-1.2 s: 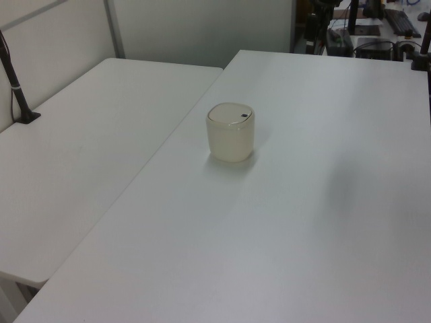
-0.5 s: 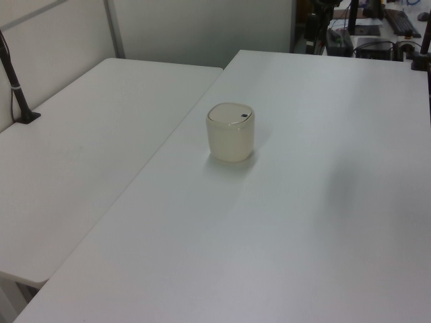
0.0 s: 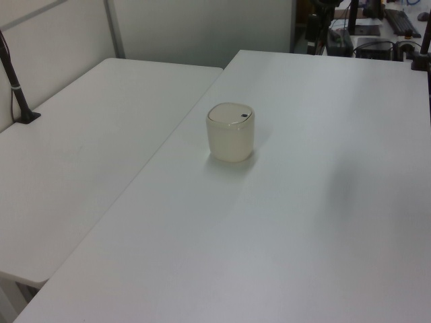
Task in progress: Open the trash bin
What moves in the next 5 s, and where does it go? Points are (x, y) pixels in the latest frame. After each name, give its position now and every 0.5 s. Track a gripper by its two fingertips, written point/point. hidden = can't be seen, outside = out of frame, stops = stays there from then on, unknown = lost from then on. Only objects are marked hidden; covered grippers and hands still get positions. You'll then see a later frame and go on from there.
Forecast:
cream trash bin lid: (230, 113) (230, 113) (230, 113) (230, 113) (230, 113) (230, 113) (230, 113) (220, 101) (216, 96) stops
gripper: (322, 41)/(311, 54) (331, 44)/(320, 57) (322, 47)/(311, 56) (277, 60)/(275, 60) (247, 81)/(247, 81) (241, 105)/(240, 105) (239, 114)/(239, 114) (240, 92)/(239, 92) (259, 65)/(258, 65) (301, 45)/(297, 46) (324, 42)/(307, 47)

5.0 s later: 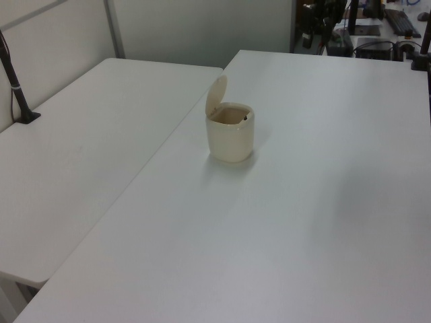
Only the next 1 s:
gripper: (324, 42)/(307, 47) (326, 33)/(311, 43) (324, 33)/(313, 45)

